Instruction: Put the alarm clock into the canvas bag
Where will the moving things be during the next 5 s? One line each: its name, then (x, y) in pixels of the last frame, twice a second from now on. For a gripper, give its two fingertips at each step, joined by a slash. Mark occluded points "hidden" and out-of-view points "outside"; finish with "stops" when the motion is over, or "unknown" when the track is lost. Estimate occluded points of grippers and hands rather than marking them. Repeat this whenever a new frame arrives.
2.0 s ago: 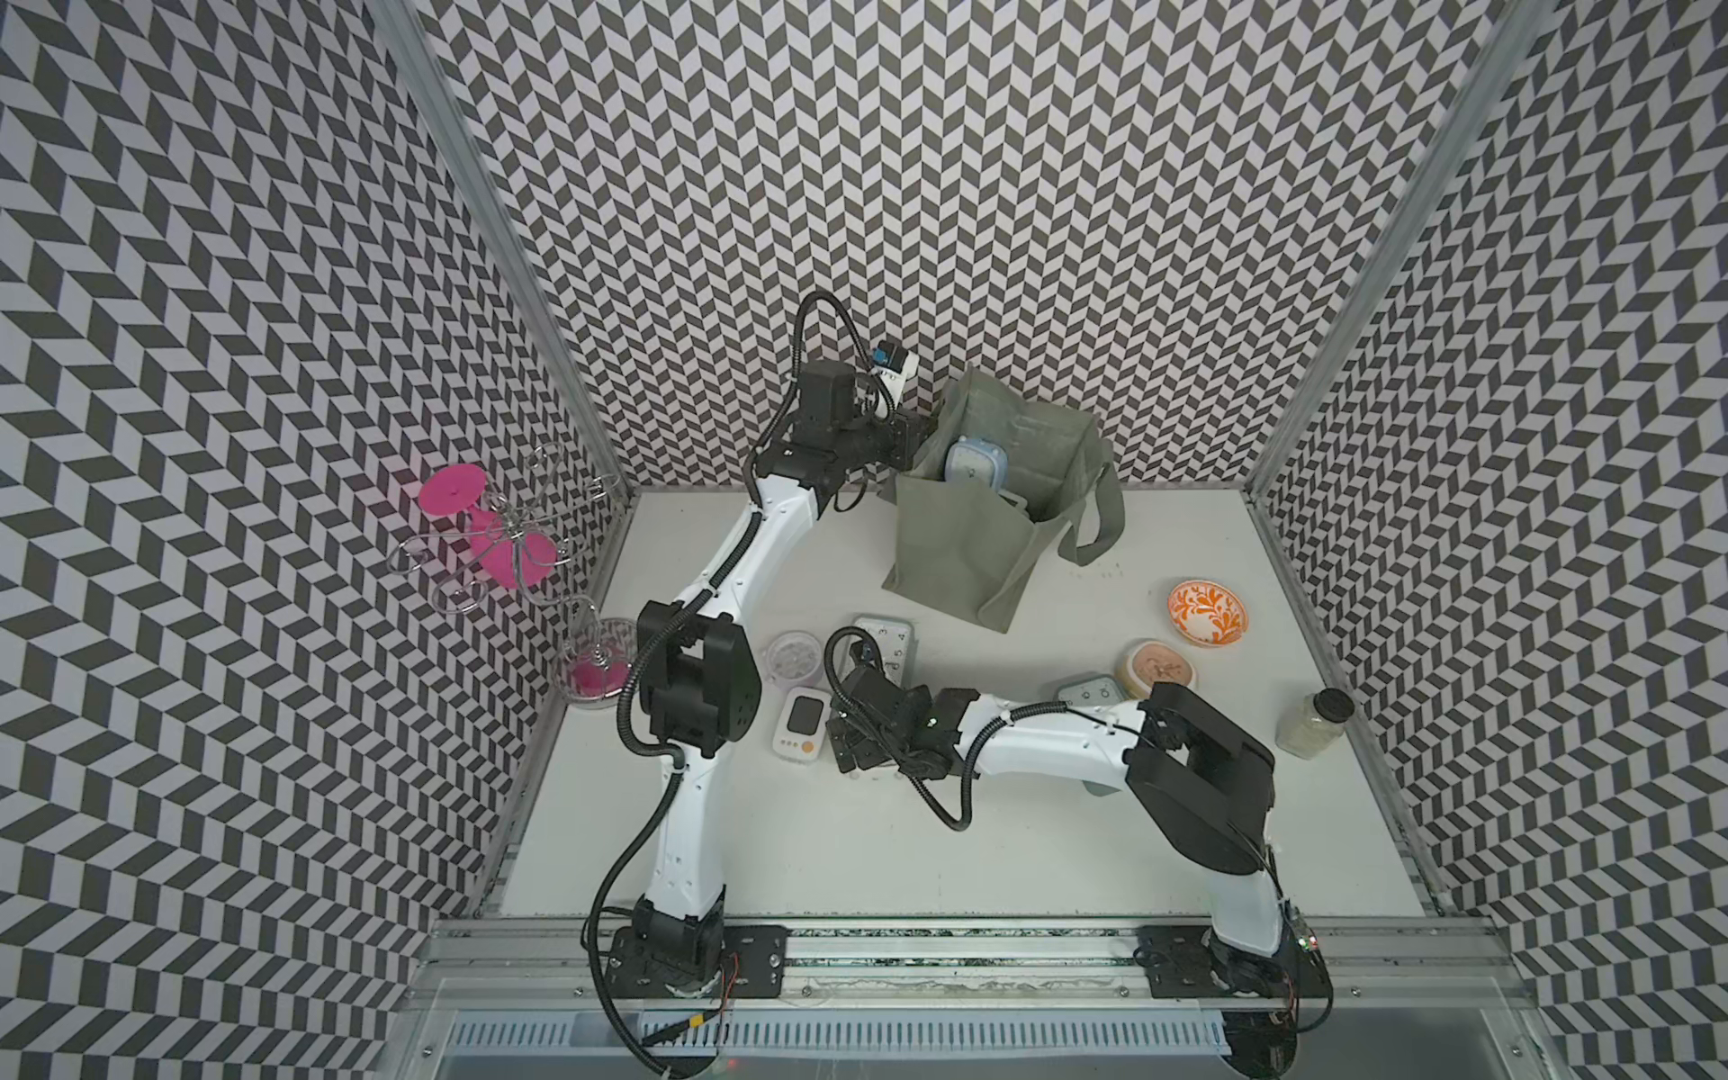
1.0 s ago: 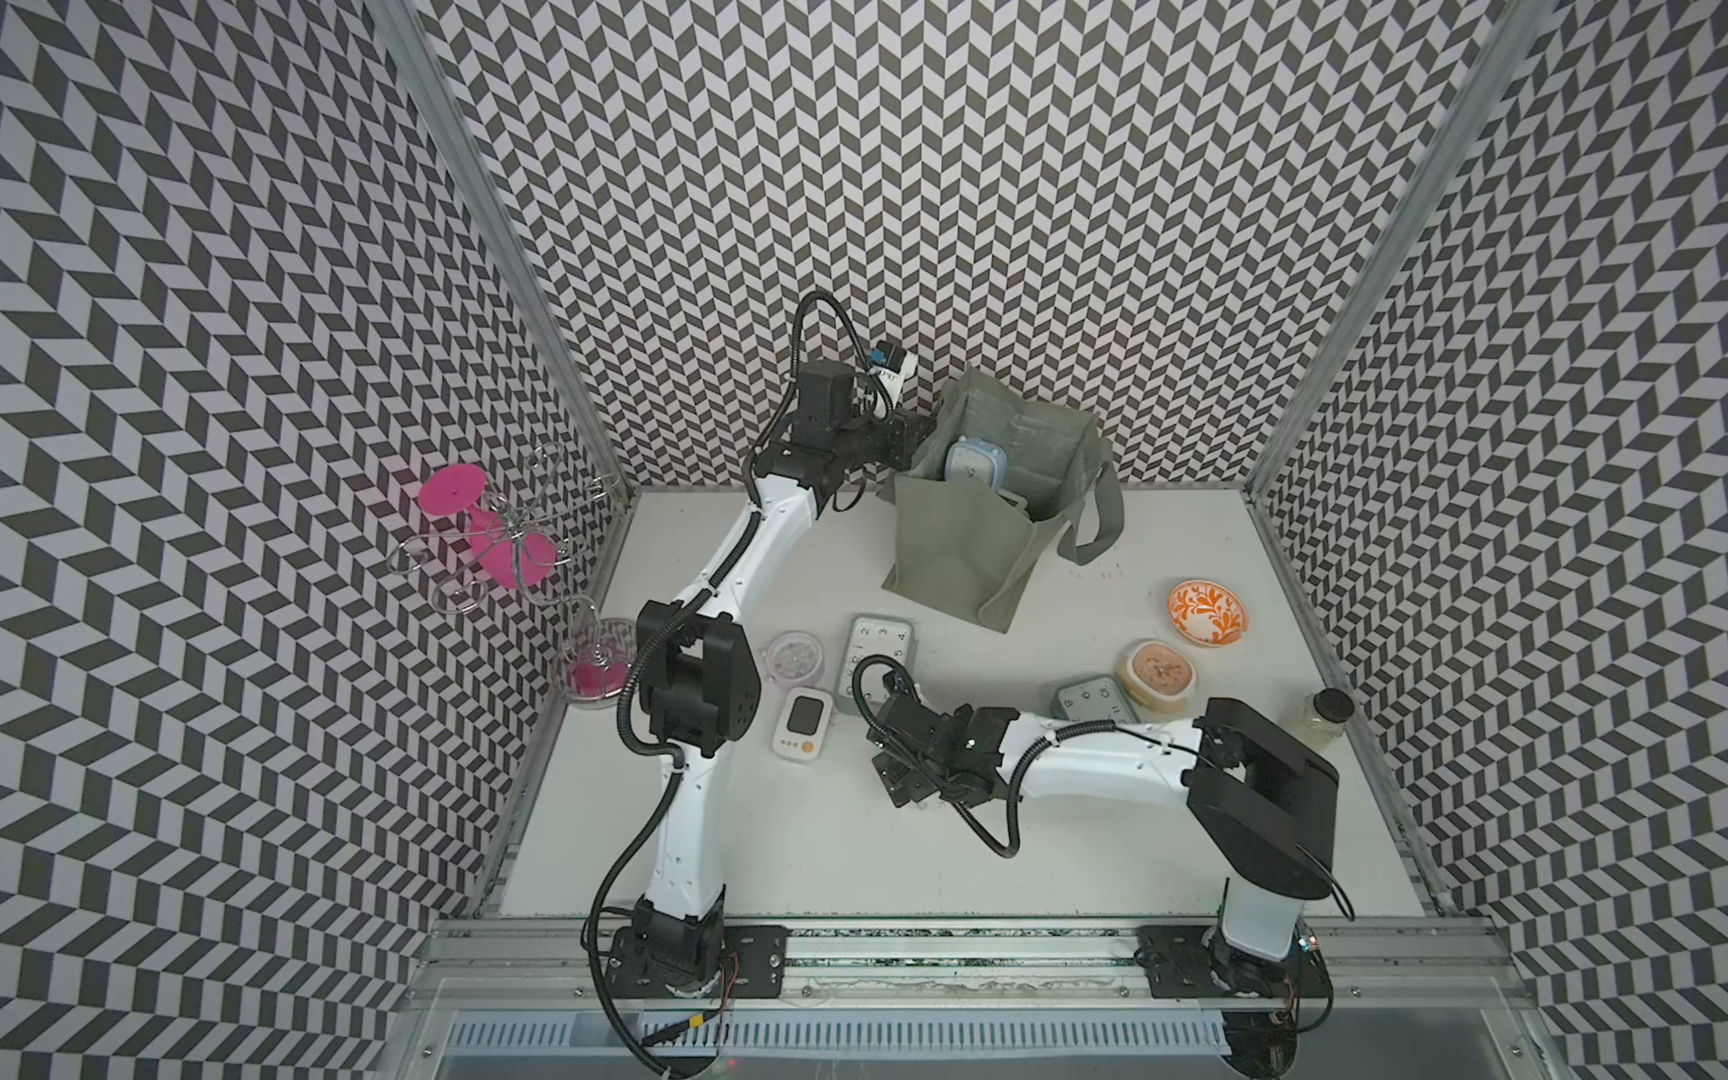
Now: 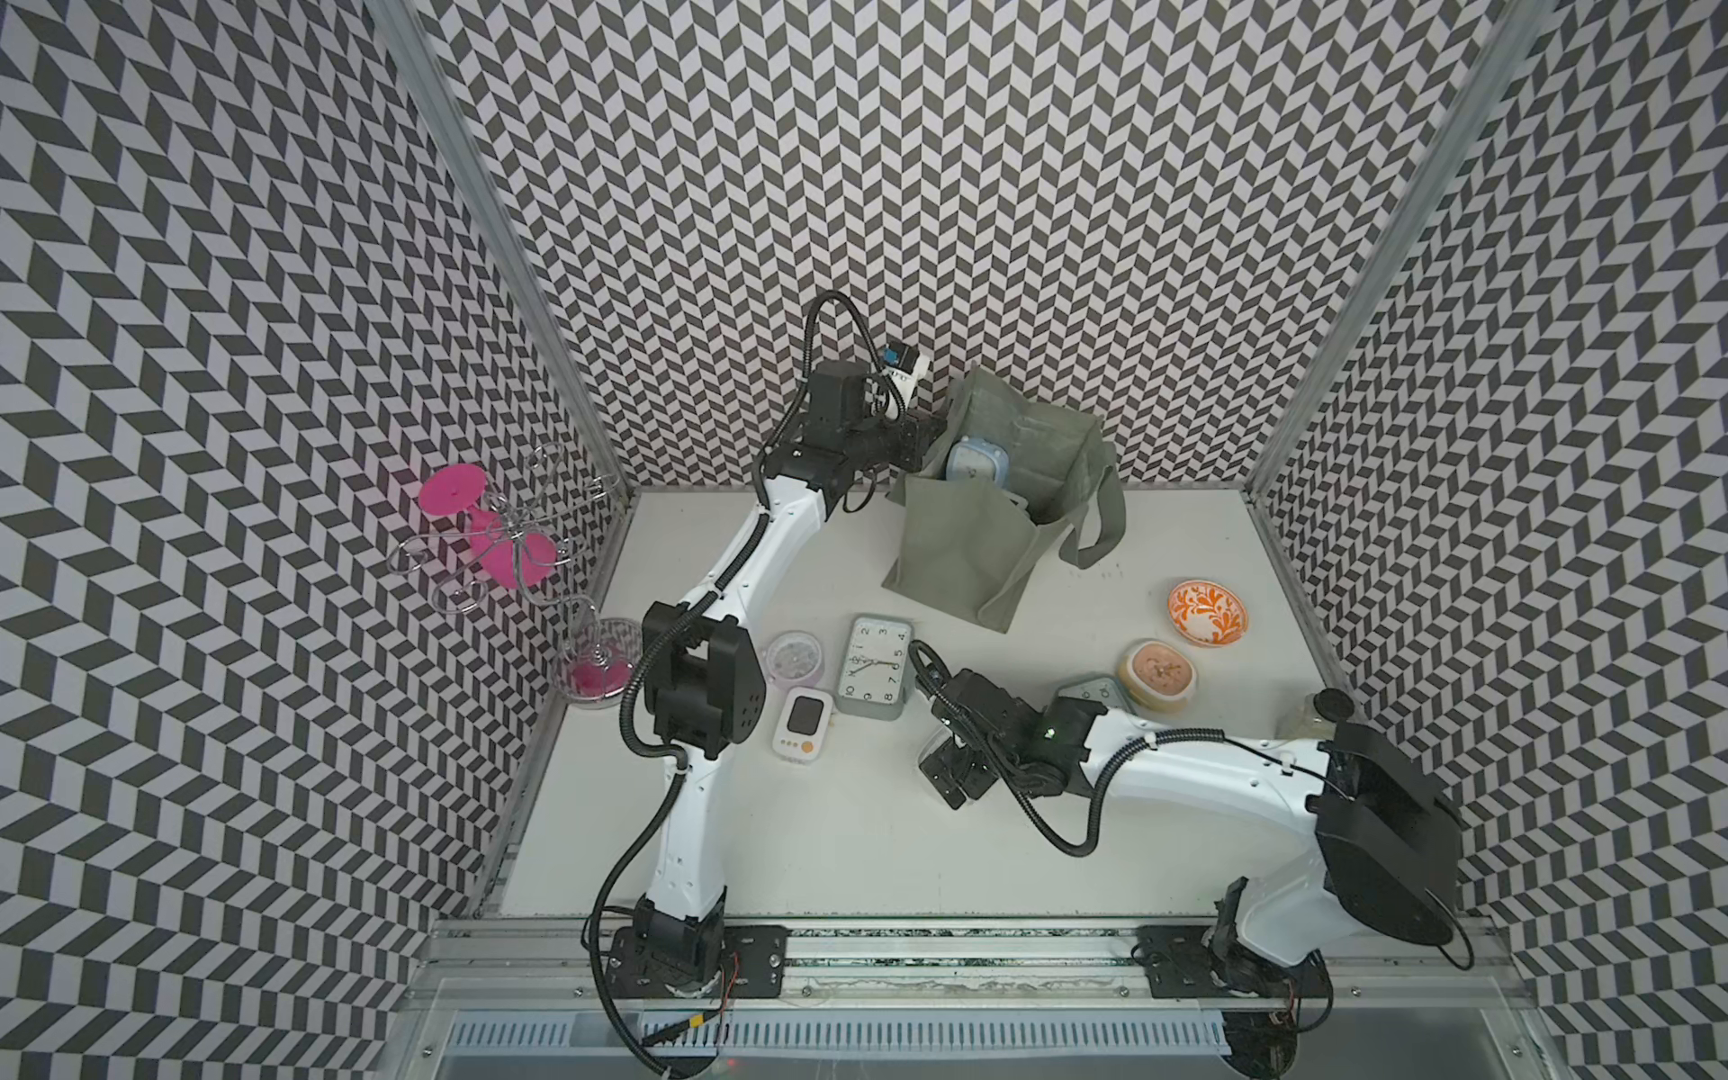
white round alarm clock: hidden hidden (948, 708) (990, 509) (988, 397) hidden hidden hidden hidden hidden hidden
left gripper: (945, 421)/(945, 429) (945, 421)/(945, 429) (943, 421)/(943, 429) (937, 421)/(937, 429) (937, 421)/(937, 429) (937, 421)/(937, 429) (930, 422)/(929, 433) (911, 426)/(905, 450) (893, 429)/(881, 467) (877, 456)/(862, 504) (872, 578)/(867, 623)
right gripper: (940, 802)/(972, 788) (935, 799)/(966, 799) (939, 752)/(973, 758) (968, 541)/(1017, 529) (966, 426)/(1012, 422) (979, 480)/(1007, 492) (988, 475)/(1018, 512) (1014, 502)/(1044, 547) (1040, 529)/(1070, 582) (1053, 568)/(1085, 625) (1013, 652)/(1055, 700)

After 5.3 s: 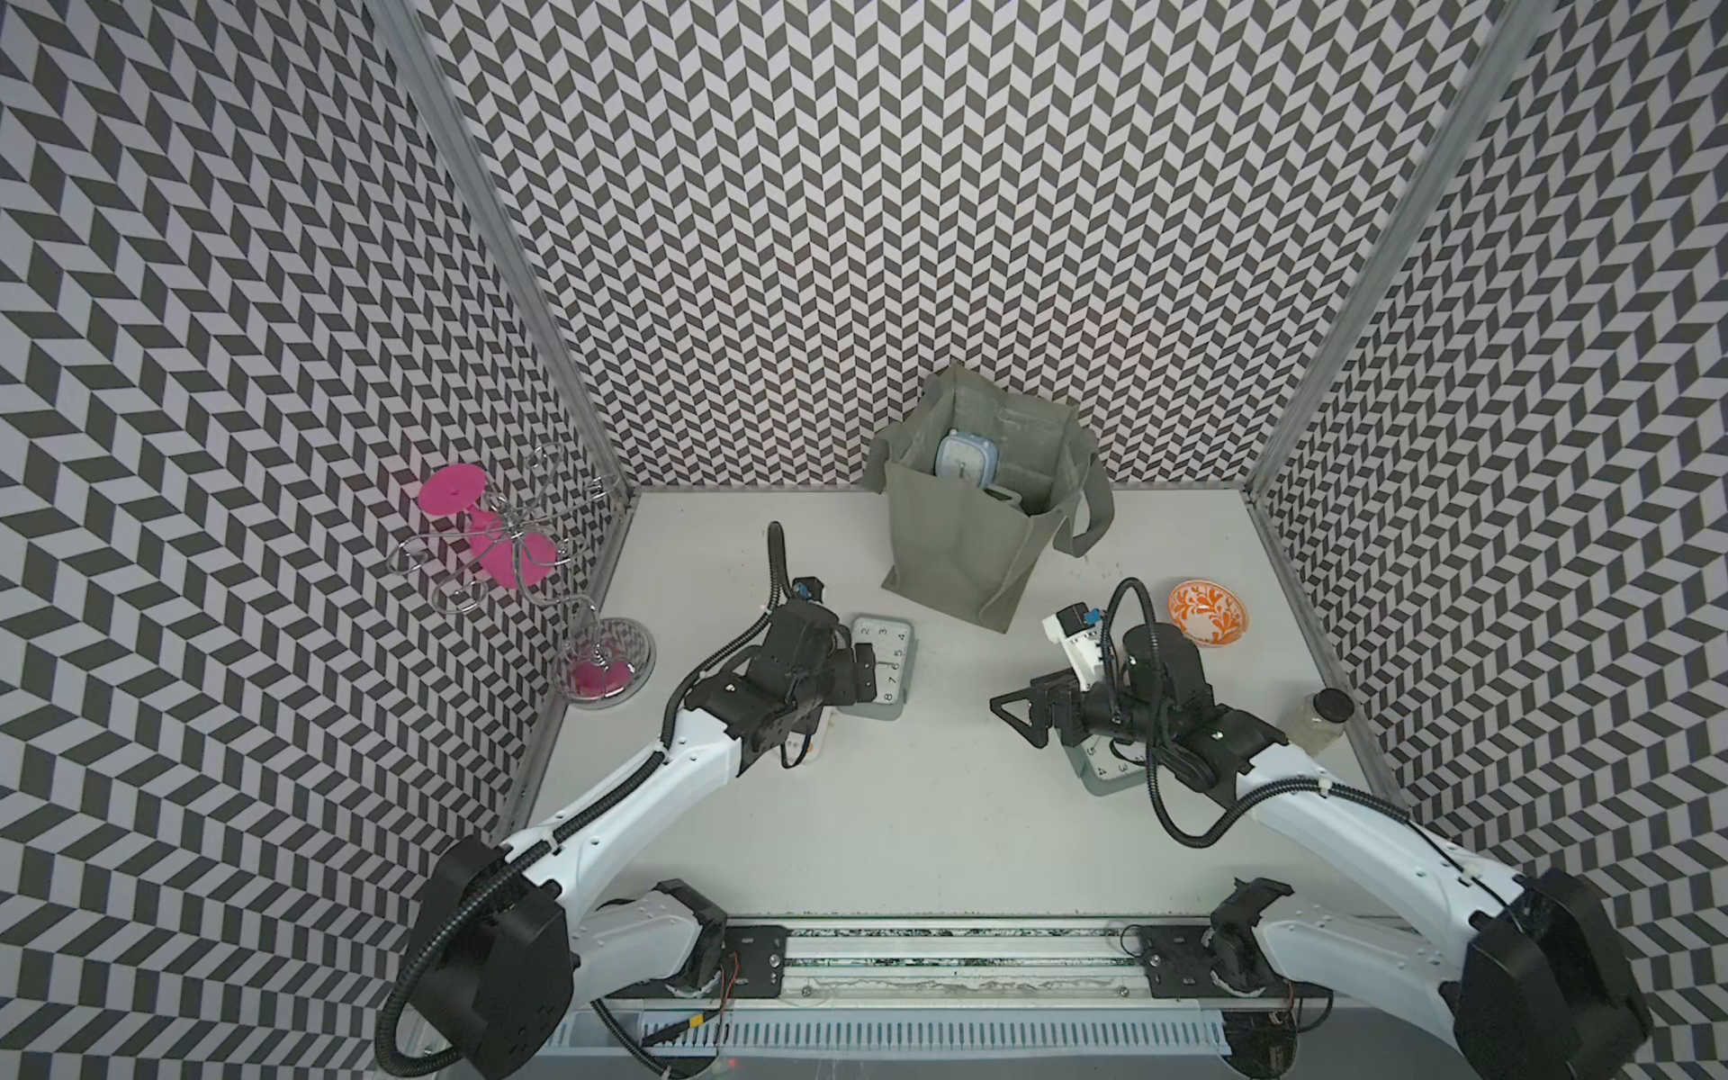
white digital clock: (802, 721) hidden hidden hidden hidden (912, 463) (983, 408) hidden hidden hidden hidden
left gripper: (869, 651)/(869, 694) (814, 727)/(852, 730) (798, 735)/(839, 739) (795, 727)/(833, 733) (792, 643)/(836, 648) (892, 483)/(934, 492) (963, 429)/(1000, 440) (960, 463)/(989, 474) (962, 464)/(984, 482) (941, 465)/(952, 501) (865, 549)/(871, 595)
right gripper: (988, 702)/(1037, 745) (983, 708)/(1034, 752) (983, 710)/(1034, 753) (985, 711)/(1036, 754) (1006, 687)/(1057, 738) (1048, 579)/(1084, 642) (1075, 504)/(1099, 568) (1086, 490)/(1106, 552) (1092, 501)/(1111, 563) (1081, 550)/(1111, 612) (1039, 629)/(1086, 687)

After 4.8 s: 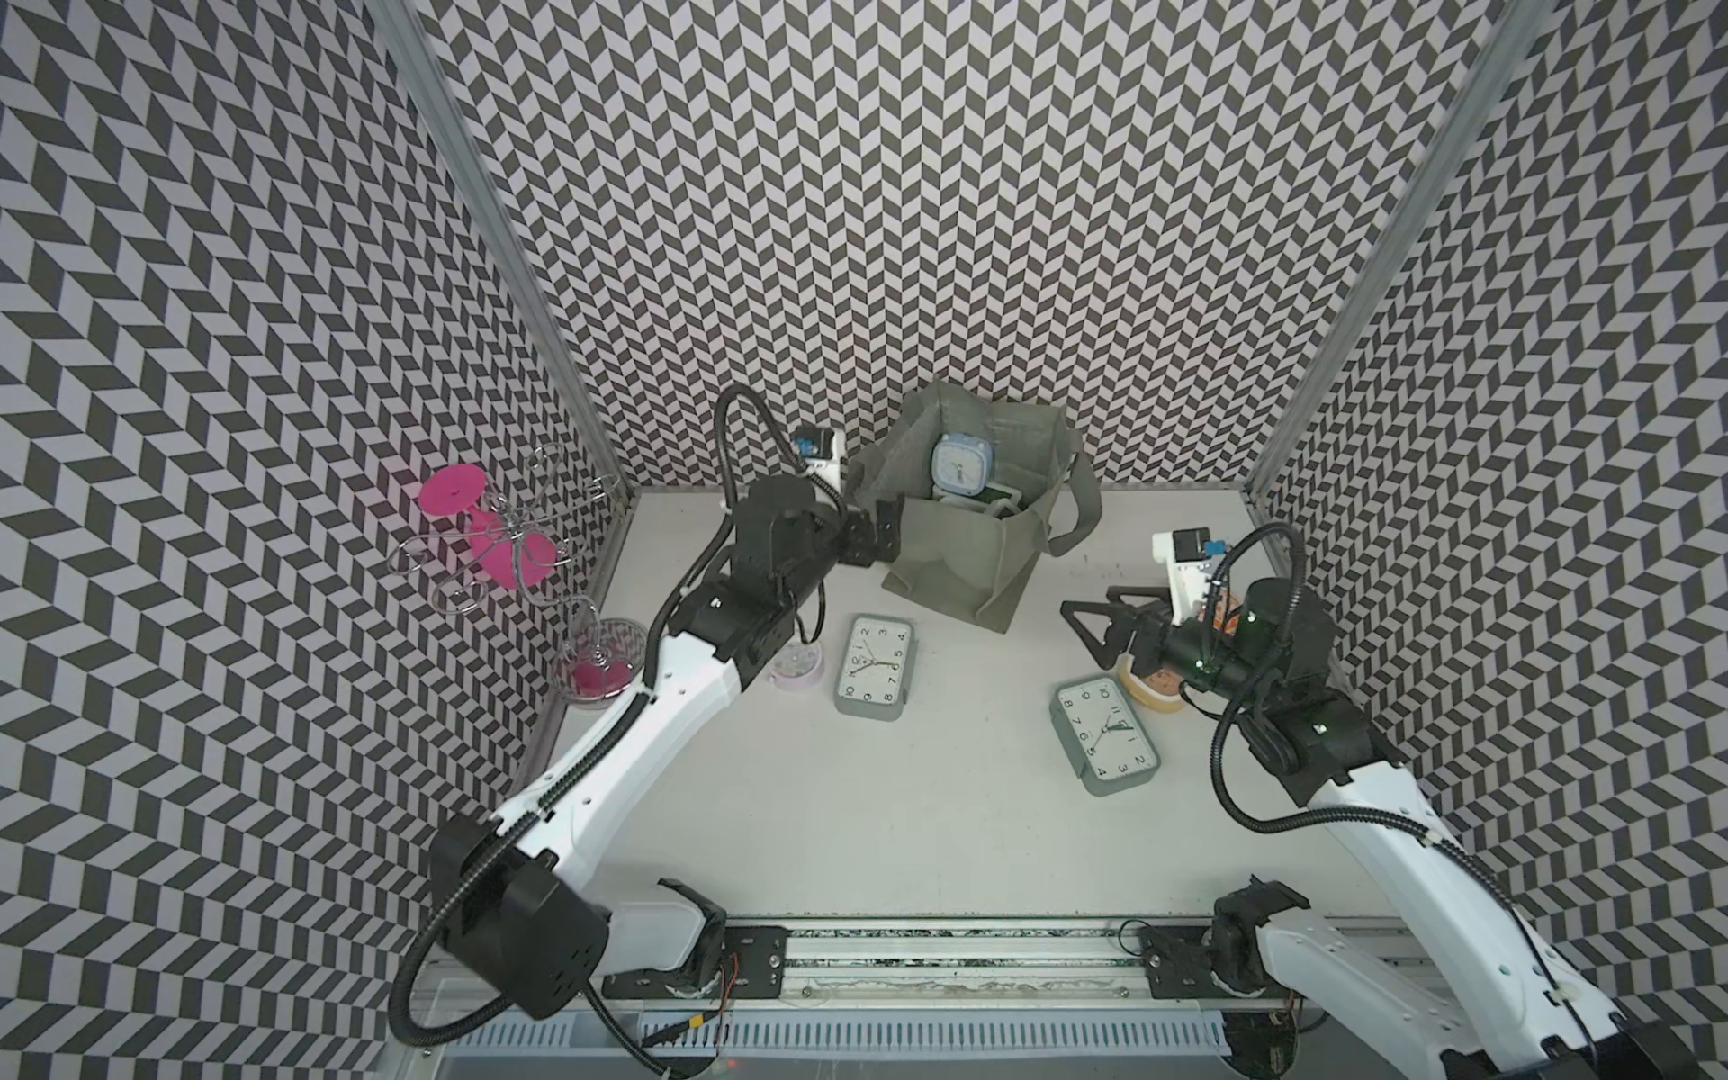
lavender round alarm clock: (794, 659) hidden hidden hidden hidden hidden hidden (945, 391) (994, 405) hidden hidden
left gripper: (899, 499)/(896, 551) (813, 624)/(832, 661) (815, 634)/(837, 670) (813, 626)/(832, 661) (818, 628)/(836, 661) (821, 637)/(837, 670) (821, 589)/(840, 621) (934, 413)/(975, 413) (984, 425)/(1016, 436) (978, 455)/(1005, 468) (972, 486)/(994, 499)
right gripper: (1058, 605)/(1104, 667) (1010, 664)/(1058, 718) (1004, 667)/(1053, 718) (1002, 667)/(1053, 718) (1002, 667)/(1053, 718) (1002, 667)/(1053, 718) (1015, 659)/(1061, 713) (1091, 553)/(1123, 624) (1103, 487)/(1127, 552) (1098, 495)/(1121, 558) (1093, 502)/(1115, 564)

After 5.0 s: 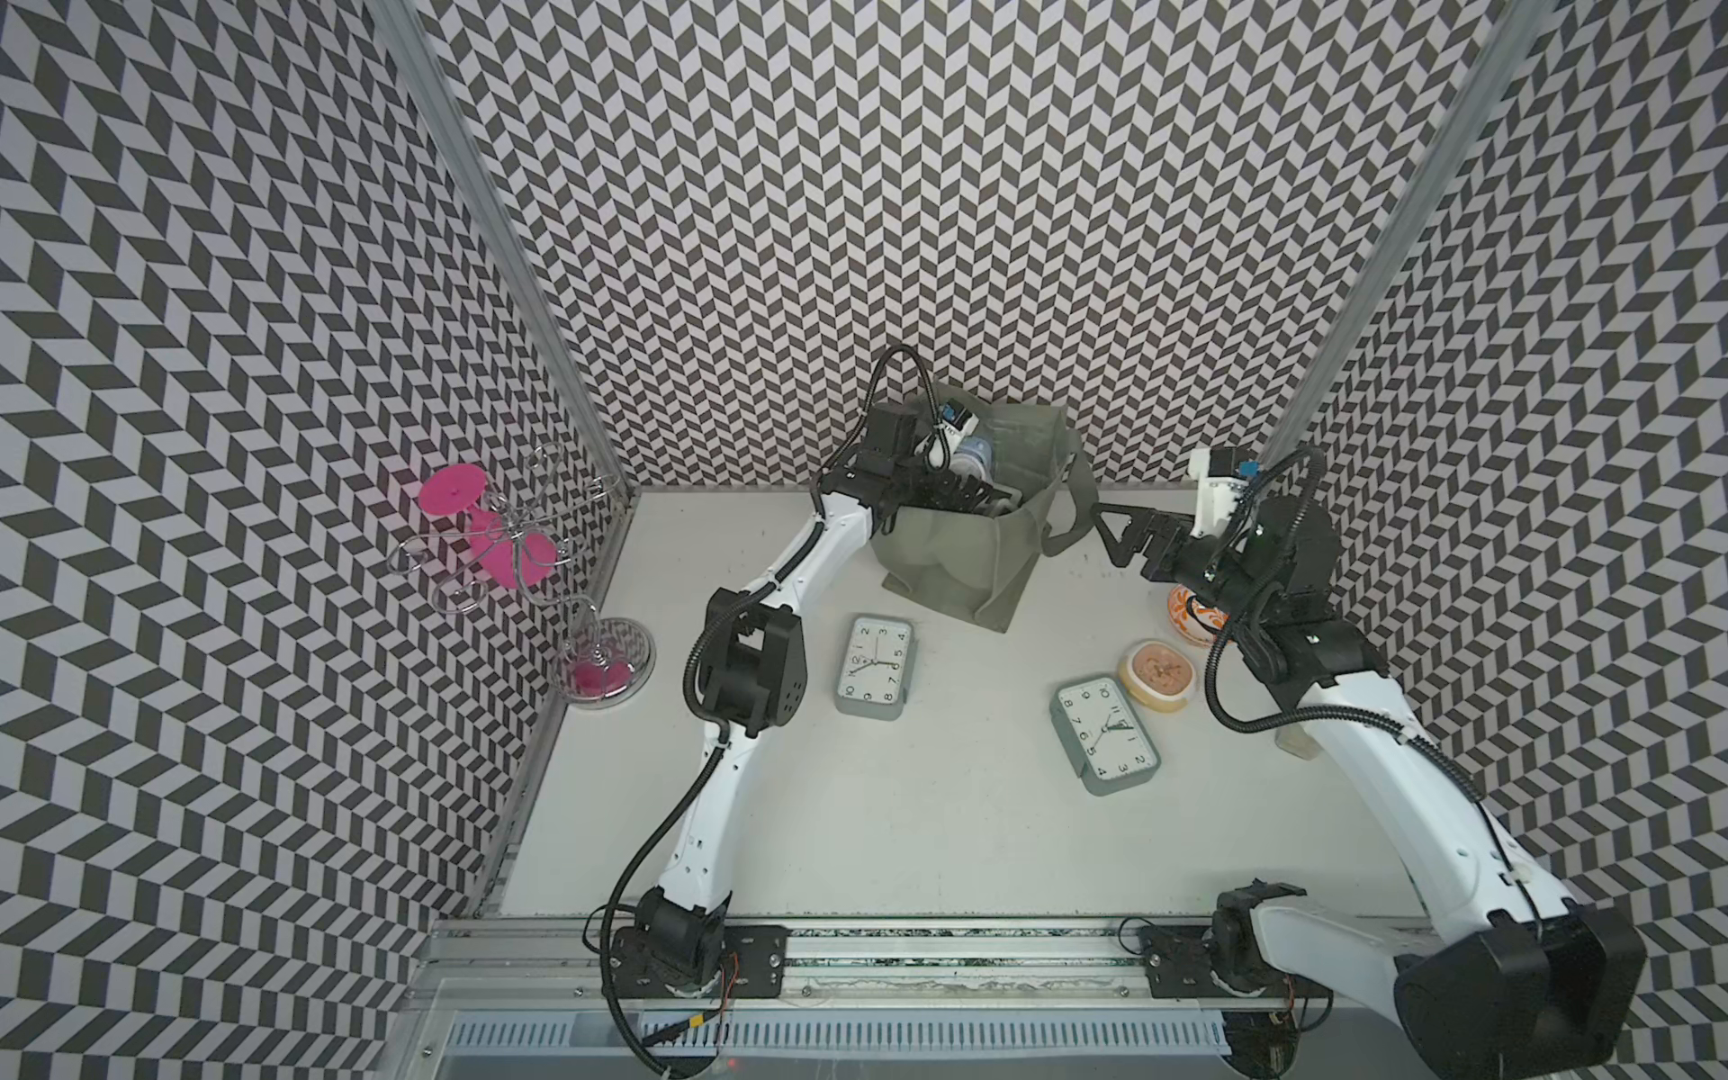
left gripper: (972, 486)/(994, 499) (975, 443)/(991, 467) (910, 486)/(907, 537) (870, 614)/(867, 659) (844, 630)/(842, 661) (844, 645)/(840, 664) (856, 656)/(850, 668) (861, 661)/(856, 672) (859, 655)/(855, 666) (860, 652)/(857, 665) (877, 648)/(872, 667)
right gripper: (1093, 502)/(1115, 564) (1102, 516)/(1129, 580) (1061, 607)/(1107, 670) (1014, 667)/(1058, 719) (969, 682)/(989, 707) (936, 680)/(946, 693) (917, 668)/(927, 679) (907, 659)/(915, 670) (904, 657)/(914, 668) (908, 655)/(917, 665) (923, 659)/(932, 670)

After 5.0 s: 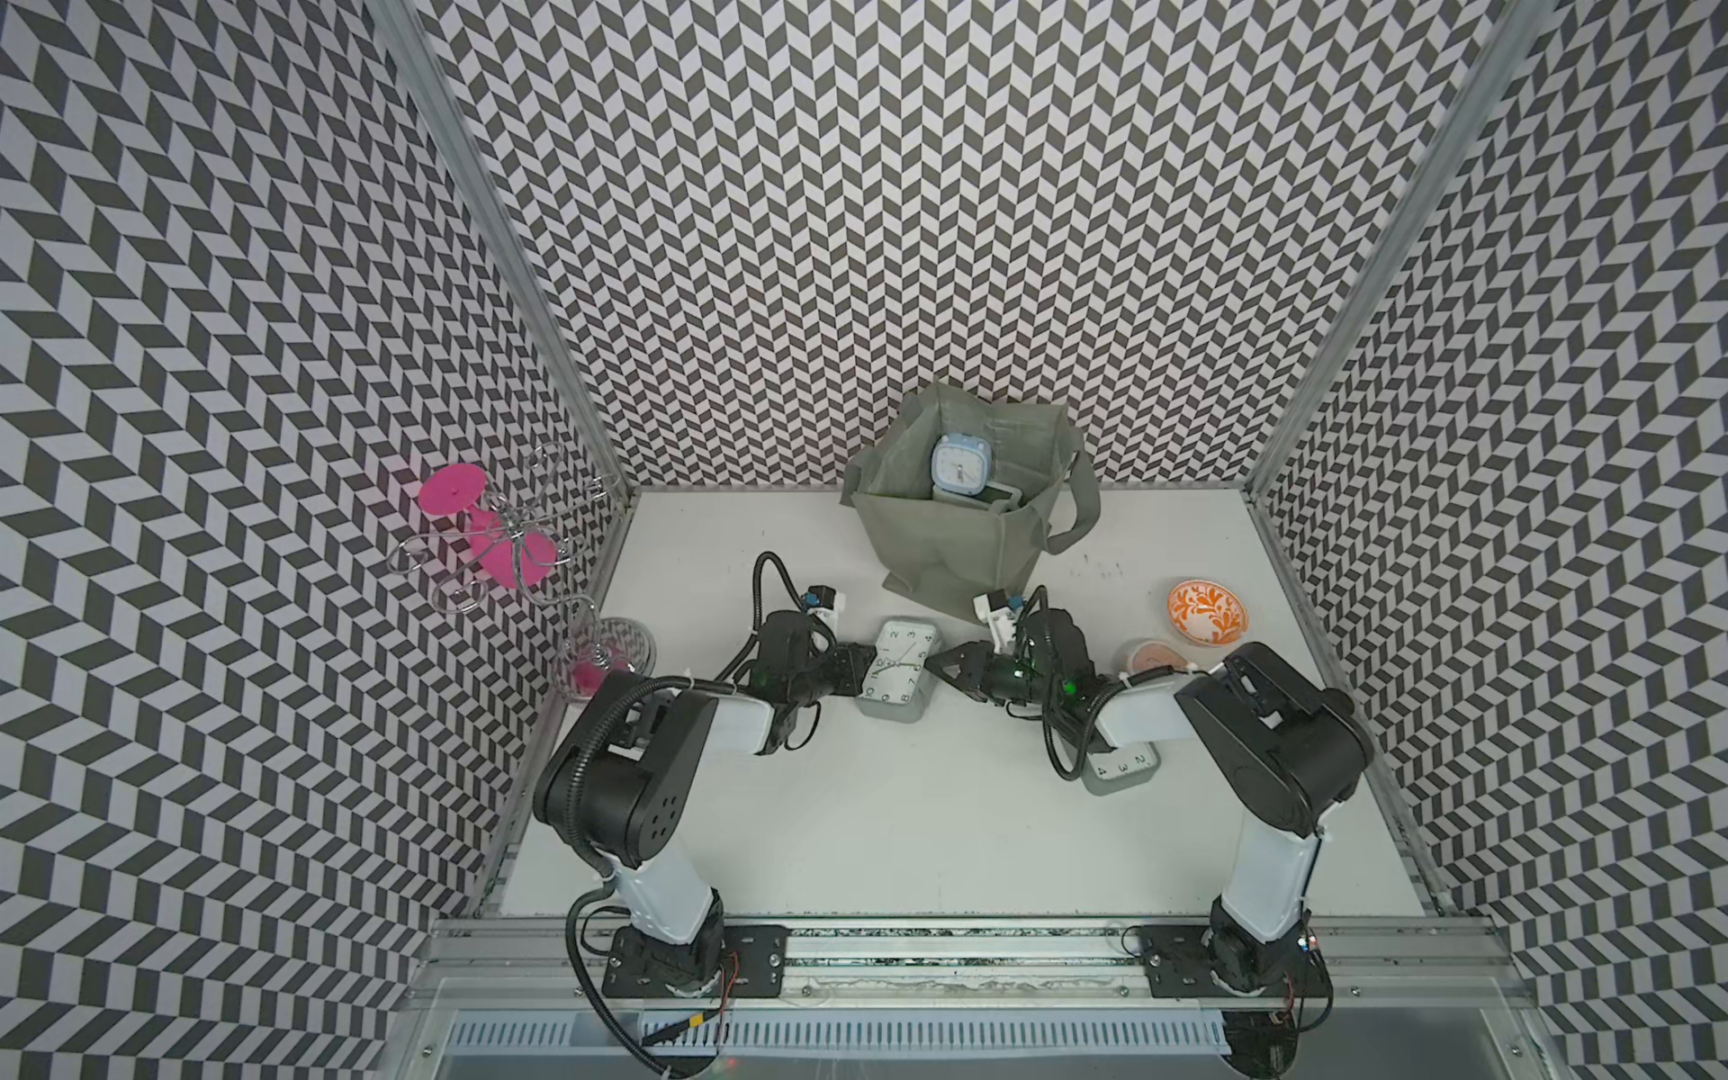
gray-green rectangular alarm clock: (899, 667) (923, 672) (923, 672) (923, 672) (915, 672) (948, 618) (1040, 418) (988, 381) (970, 426) (980, 468) (969, 489)
left gripper: (877, 648)/(872, 667) (913, 694)/(904, 707) (902, 688)/(894, 702) (888, 697)/(875, 729) (880, 694)/(867, 729) (883, 621)/(875, 664) (867, 421)/(861, 467) (904, 437)/(891, 470) (902, 430)/(895, 448) (931, 427)/(925, 440) (953, 440)/(948, 451)
right gripper: (923, 659)/(932, 670) (915, 648)/(926, 664) (923, 645)/(953, 688) (899, 667)/(934, 699) (904, 678)/(929, 699) (942, 634)/(972, 661) (1026, 443)/(1058, 481) (975, 400)/(1007, 429) (960, 429)/(989, 457) (976, 476)/(1003, 497) (969, 494)/(994, 513)

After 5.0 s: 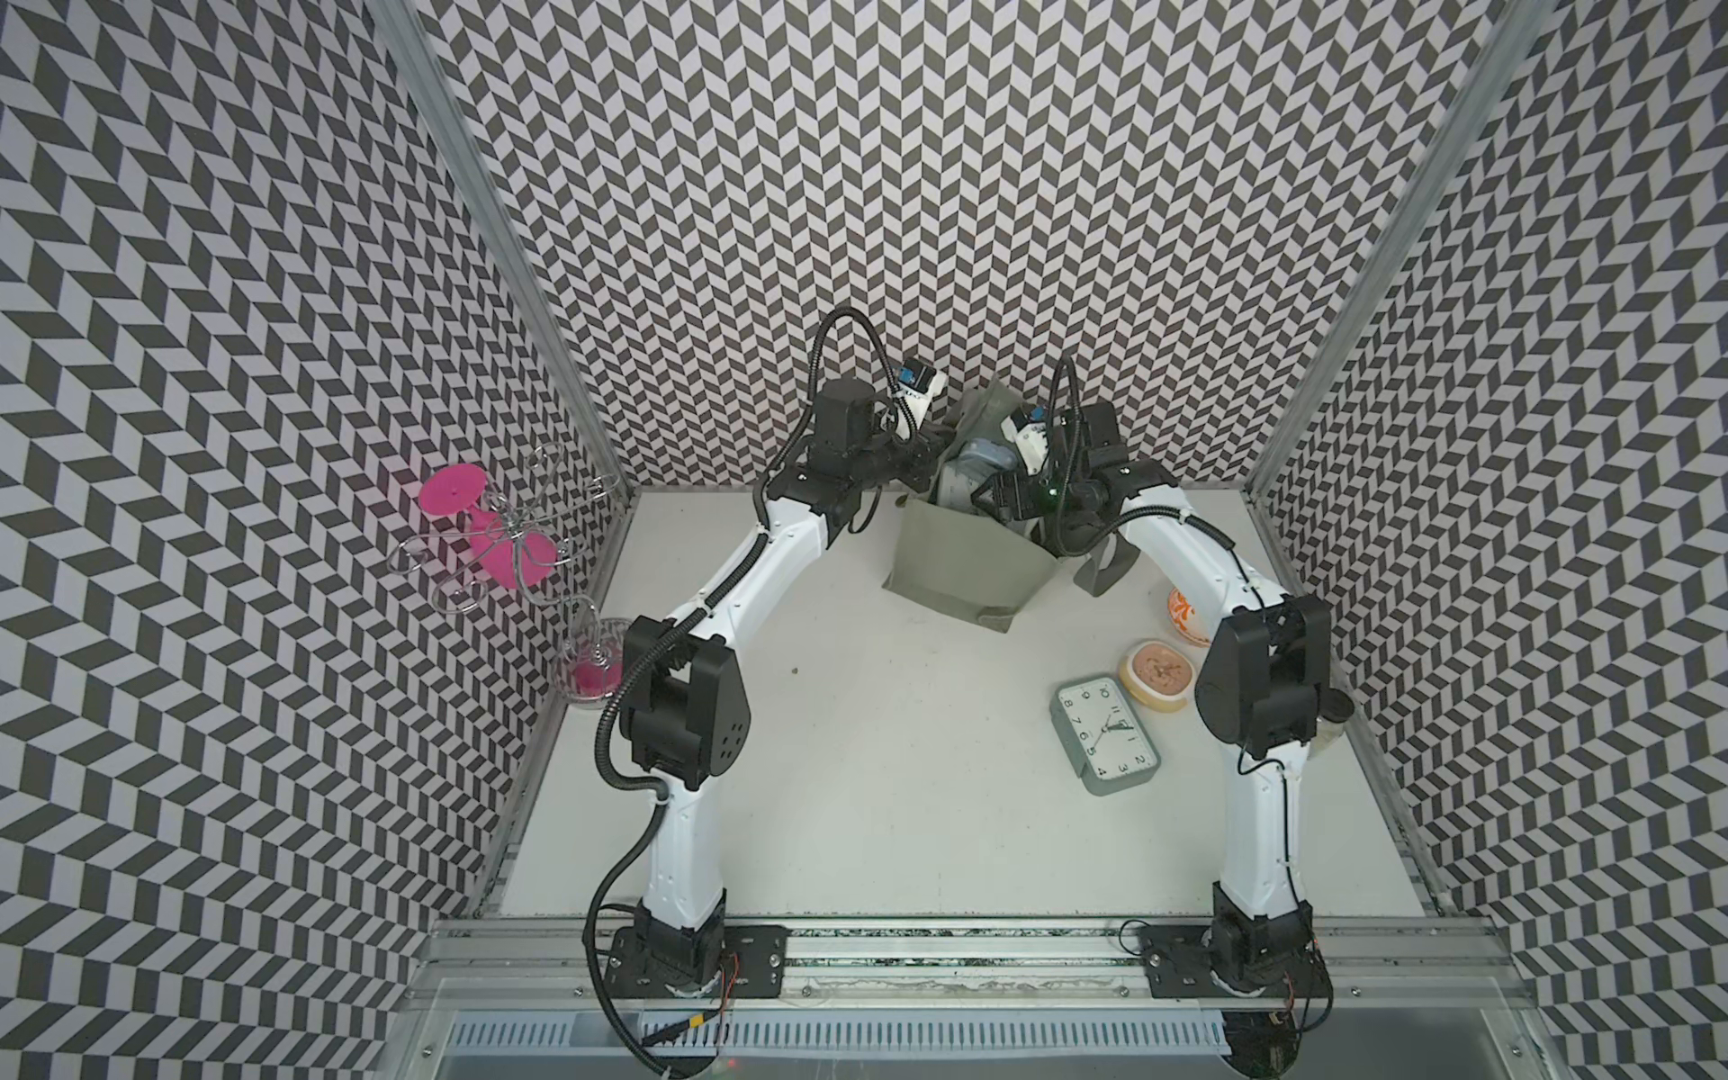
gray-green rectangular alarm clock: (1104, 734) (1104, 734) (1103, 735) (1101, 736) (1099, 737) (1057, 762) (1015, 786) stops
left gripper: (953, 440)/(948, 451) (940, 428)/(933, 442) (927, 454)/(917, 476) (914, 543)/(901, 573) (902, 632)/(886, 670) (915, 694)/(903, 720) (929, 757)/(920, 770) (947, 786)/(939, 796) (967, 807)/(959, 815) (982, 783)/(974, 793) (980, 785)/(972, 794)
right gripper: (969, 494)/(994, 513) (1022, 496)/(1047, 541) (1070, 540)/(1091, 595) (1064, 616)/(1084, 658) (1058, 691)/(1077, 721) (1030, 732)/(1055, 759) (1002, 772)/(1033, 797) stops

